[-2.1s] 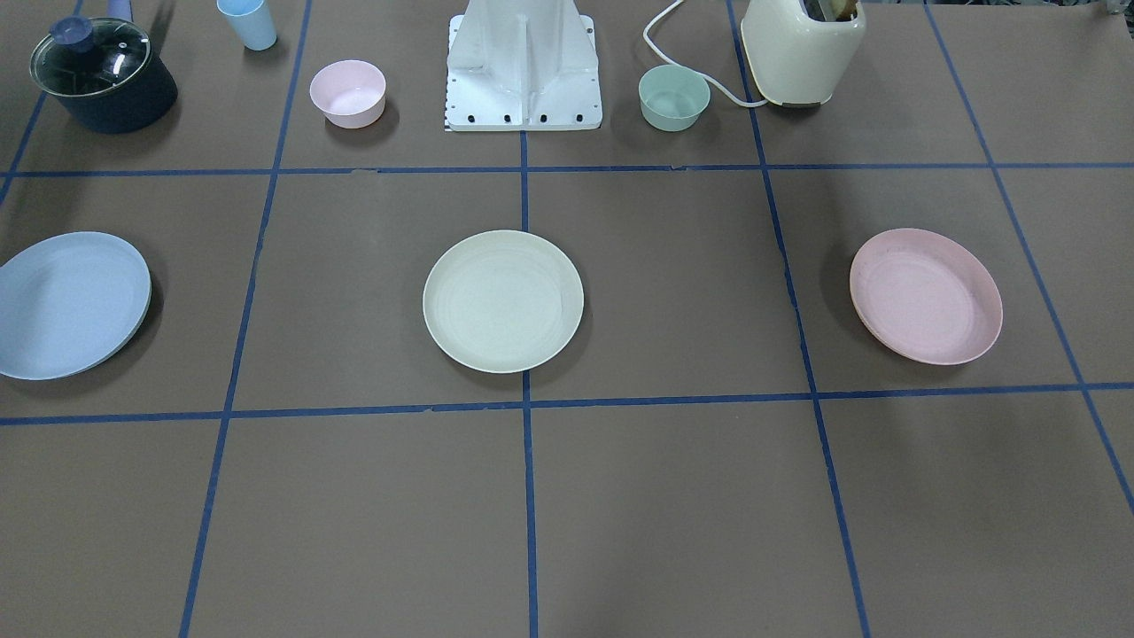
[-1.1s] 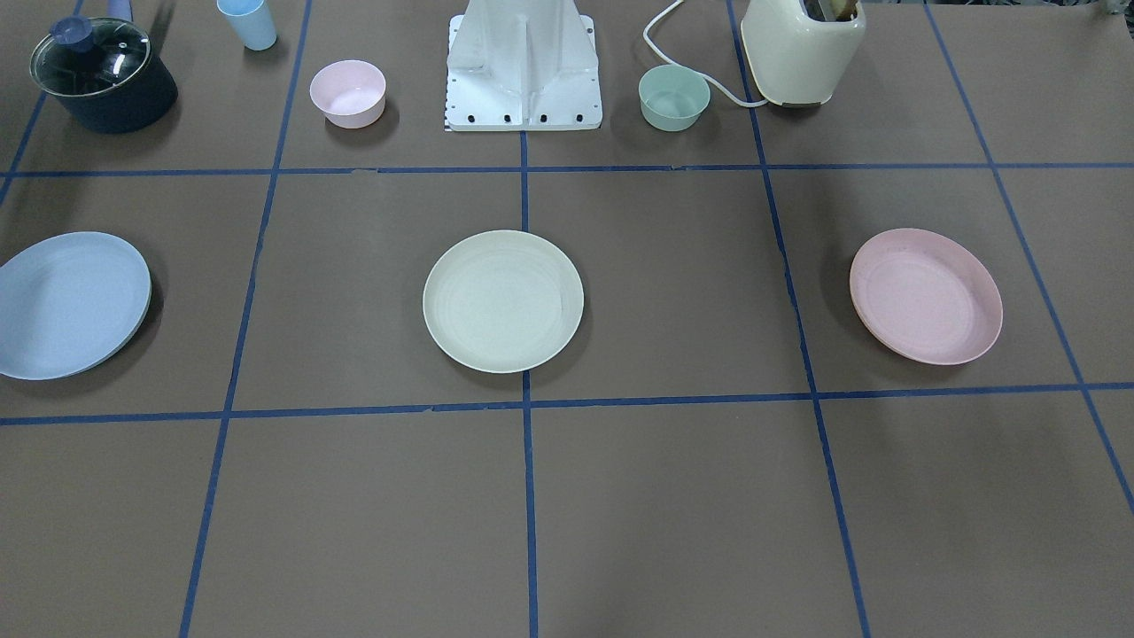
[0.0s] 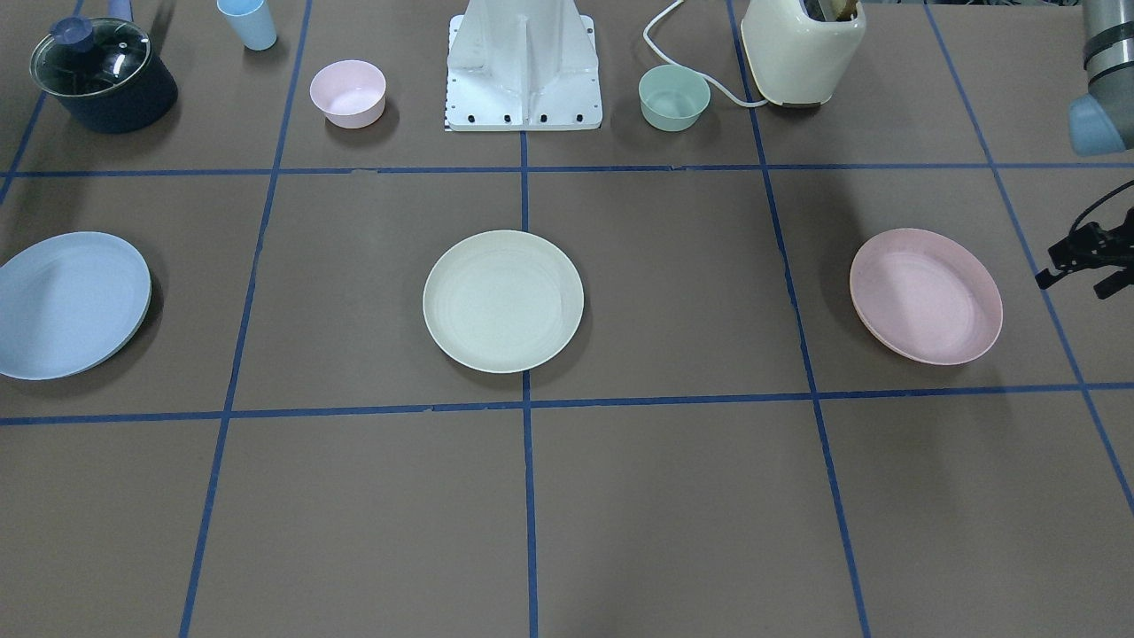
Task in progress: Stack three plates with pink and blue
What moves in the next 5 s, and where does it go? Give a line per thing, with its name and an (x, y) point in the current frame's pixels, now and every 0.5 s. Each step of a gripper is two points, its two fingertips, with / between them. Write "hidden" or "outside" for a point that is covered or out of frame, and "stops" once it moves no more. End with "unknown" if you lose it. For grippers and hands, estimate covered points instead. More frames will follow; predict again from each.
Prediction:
pink plate: (925, 296) (923, 296) (922, 296) (913, 290) (896, 279) (875, 270) (840, 266) (805, 261) (713, 250) (664, 241) (630, 235)
robot's left gripper: (1096, 295)/(1041, 285) (1018, 292)/(971, 288) (994, 294)/(974, 293) (980, 293)/(978, 293) (966, 282)/(963, 281) (957, 256)/(954, 256) (942, 250)/(939, 250) (902, 247)/(900, 247) (783, 234)/(780, 234) (744, 225)/(741, 225) (714, 218)/(711, 218)
robot's right gripper: outside outside outside outside outside outside outside outside (2, 330)/outside (3, 331)/outside (9, 329)/(2, 331)

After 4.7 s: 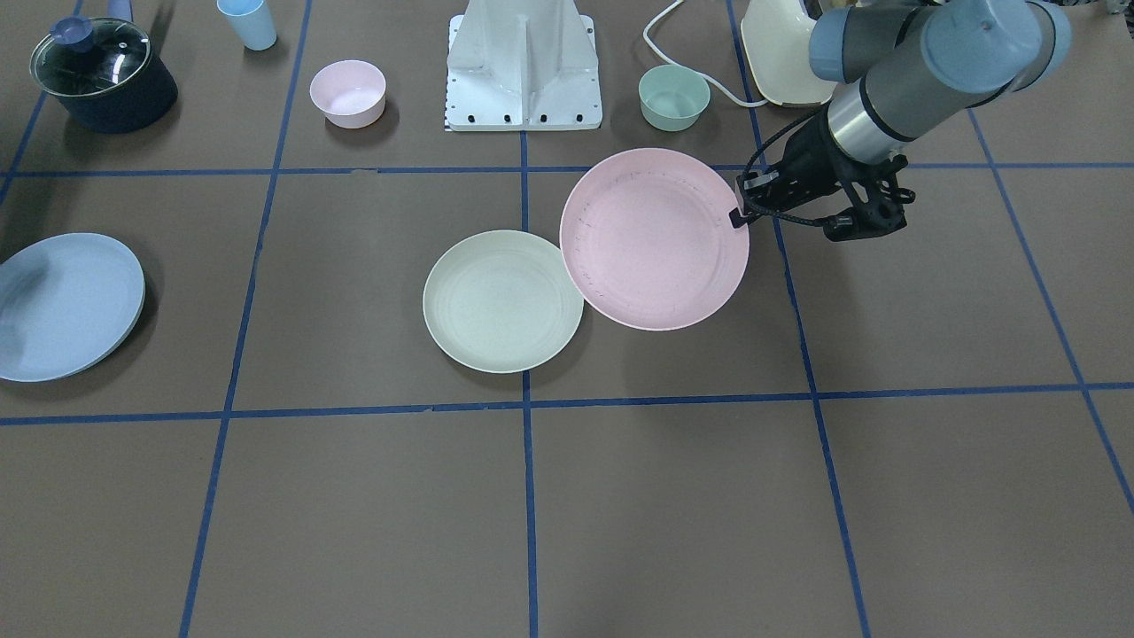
pink plate: (654, 239) (606, 235) (545, 256) (511, 272) (506, 285) (502, 298) stops
blue plate: (59, 307) (81, 299) (88, 296) (100, 295) (115, 296) (131, 298) (286, 299) (410, 297) (467, 291) (503, 289) (503, 294)
robot's left gripper: (735, 222)/(733, 222) (685, 211)/(683, 212) (608, 231)/(605, 231) (578, 252)/(575, 253) (574, 260)/(570, 261) (602, 256)/(567, 259) (694, 257)/(640, 255) (795, 254)/(734, 247) (824, 258)/(762, 250) (842, 260)/(779, 251) (925, 262)/(858, 253)
robot's right gripper: (4, 331)/outside (19, 327)/(14, 329) (23, 323)/(20, 325) (28, 319)/(25, 321) (38, 313)/(36, 314) (60, 322)/(57, 323) (188, 317)/(185, 318) (367, 303)/(364, 304) (424, 293)/(421, 294) (435, 296)/(419, 299) (400, 311)/(346, 322)

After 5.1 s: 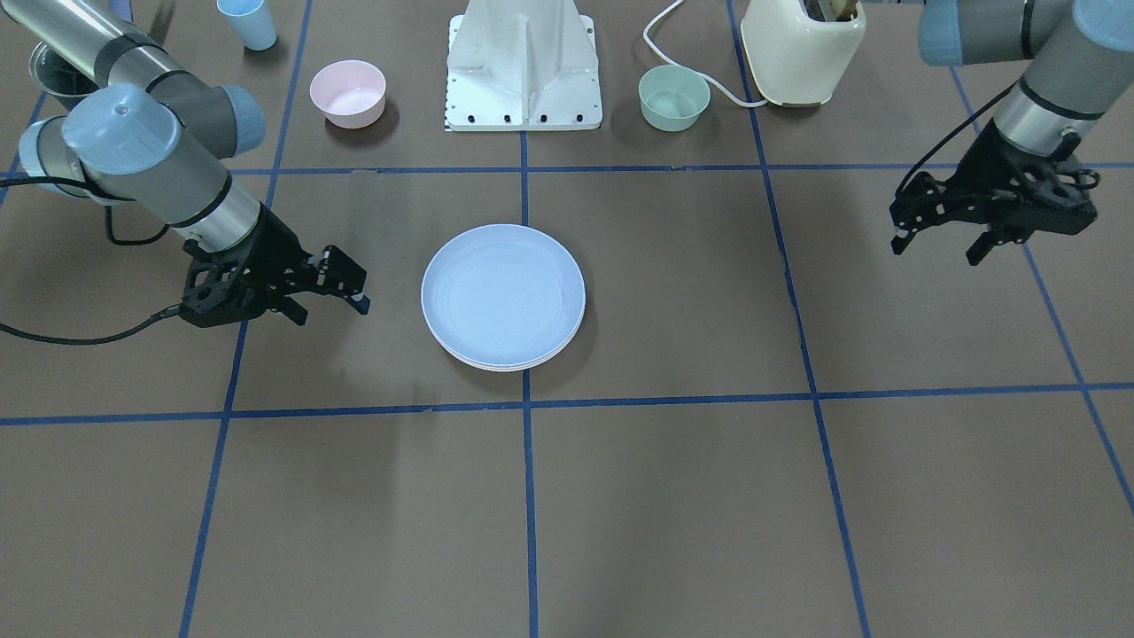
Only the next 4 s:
robot's left gripper: (965, 262)/(895, 251) (1129, 255)/(1047, 243) outside outside outside outside outside stops
robot's right gripper: (369, 319)/(312, 329) (177, 340)/(103, 354) outside outside outside outside outside outside outside

